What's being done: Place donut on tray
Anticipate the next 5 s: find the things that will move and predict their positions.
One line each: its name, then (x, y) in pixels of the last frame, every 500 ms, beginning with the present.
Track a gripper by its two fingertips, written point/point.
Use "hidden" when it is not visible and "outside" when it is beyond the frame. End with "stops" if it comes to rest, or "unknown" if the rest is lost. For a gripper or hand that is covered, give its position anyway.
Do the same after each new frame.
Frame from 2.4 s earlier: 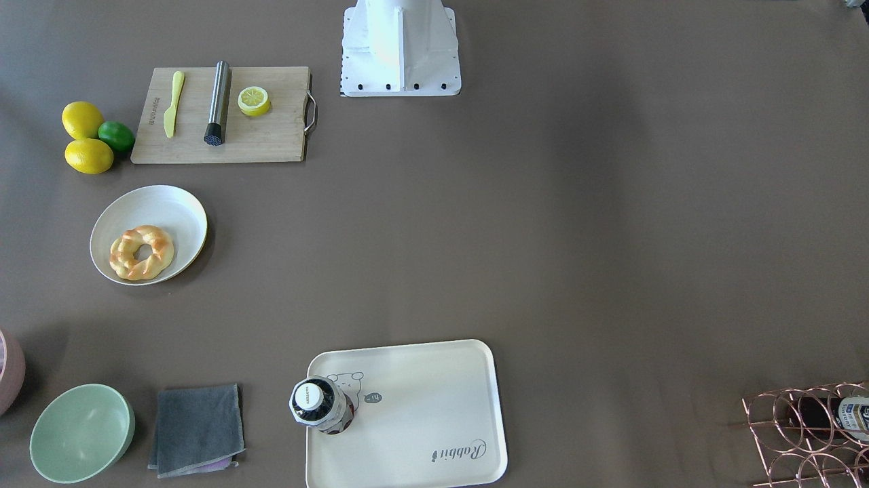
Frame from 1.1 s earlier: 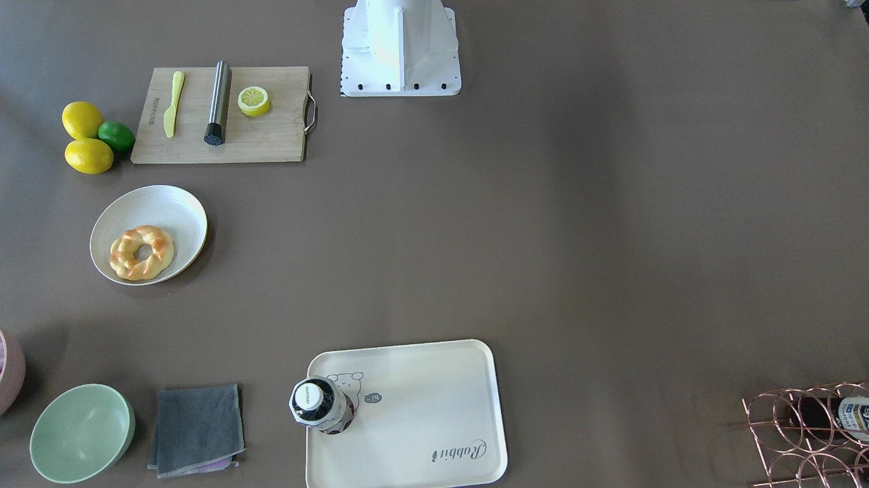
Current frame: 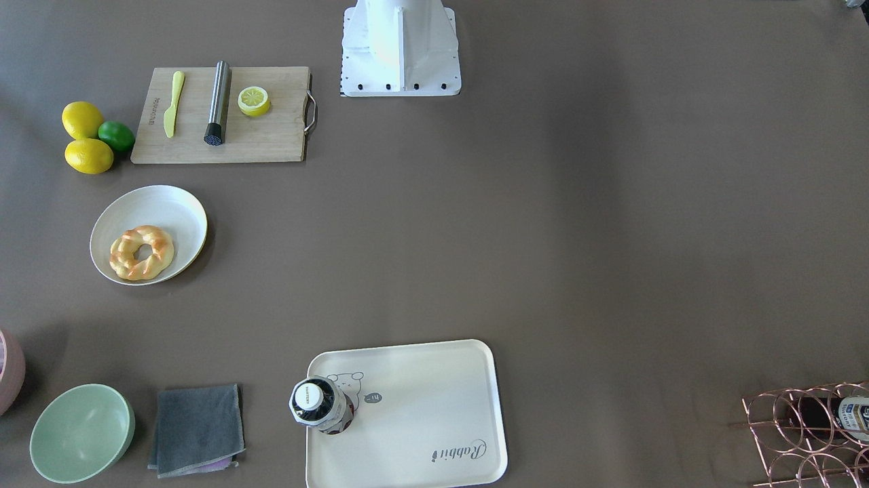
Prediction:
white plate: (148, 235) (148, 235) (148, 235) (148, 235) (148, 235) (148, 235) (150, 238) (152, 241) (169, 240) (235, 220) (301, 201)
golden twisted donut: (141, 252) (141, 252) (141, 252) (141, 252) (141, 252) (141, 252) (143, 255) (144, 258) (160, 256) (225, 237) (290, 217)
robot's left gripper: outside outside outside outside outside outside outside outside outside outside (791, 168)/(740, 157)
robot's right gripper: outside outside outside outside (49, 191)/outside (101, 228)/(54, 232) (109, 240)/(75, 241) (98, 240)/(91, 240) (111, 233)/(110, 233) (159, 216)/(158, 216) (245, 200)/(244, 200)

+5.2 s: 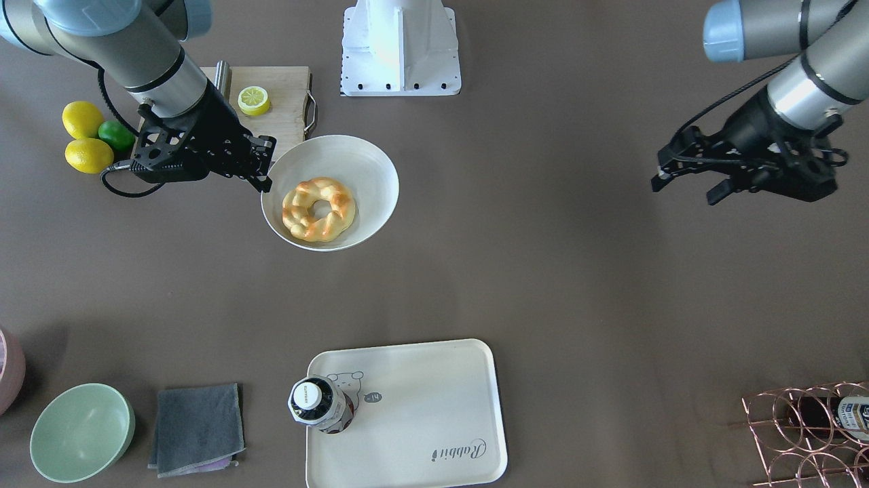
white plate: (330, 192) (357, 180) (384, 167) (403, 158) (405, 156) (408, 177) (425, 240) (442, 313) (459, 388) (454, 414) (440, 418)
golden twisted donut: (319, 209) (345, 196) (372, 182) (390, 173) (392, 171) (382, 184) (399, 245) (417, 320) (434, 397) (431, 425) (419, 431)
robot's left gripper: (704, 183)/(654, 172) (559, 172)/(510, 163) (516, 164)/(469, 155) (495, 160)/(454, 153) (470, 155)/(456, 153) (465, 160)/(462, 160) (475, 203)/(473, 203) (513, 304)/(510, 304) (508, 374)/(506, 375) (490, 378)/(488, 379) (477, 370)/(475, 371)
robot's right gripper: (267, 188)/(266, 188) (309, 167)/(308, 168) (330, 157)/(329, 157) (337, 147)/(336, 147) (340, 144)/(338, 144) (341, 144)/(335, 144) (355, 136)/(304, 137) (336, 136)/(281, 133) (309, 140)/(255, 135) (268, 159)/(213, 153) (189, 179)/(128, 177)

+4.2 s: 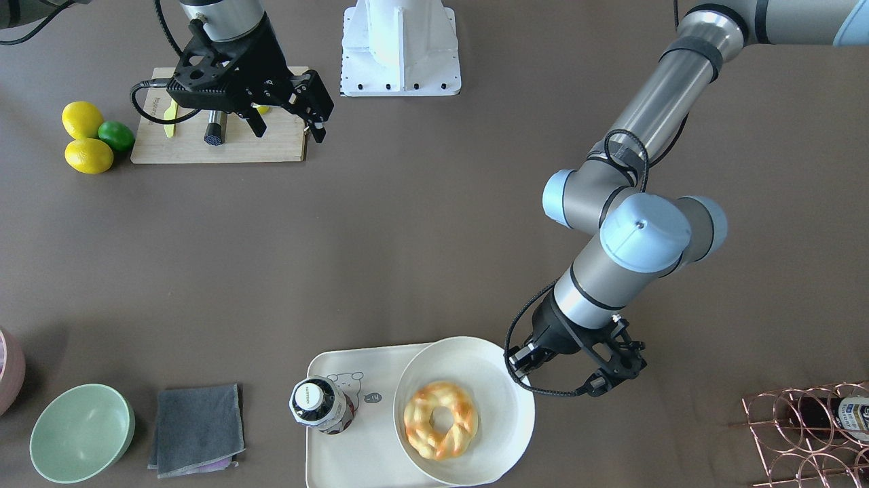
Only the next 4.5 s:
white plate: (464, 411) (450, 415) (435, 420) stops
golden twisted donut: (440, 420) (428, 426) (415, 433) stops
robot's left gripper: (503, 380)/(501, 381) (485, 375)/(483, 377) (477, 368)/(473, 371) (499, 359)/(476, 370) (628, 278)/(581, 286) (829, 206)/(763, 201) outside outside outside outside
robot's right gripper: (300, 145)/(247, 139) (244, 166)/(187, 162) (166, 181)/(104, 180) (96, 189)/(28, 191) (1, 208)/outside outside outside outside stops

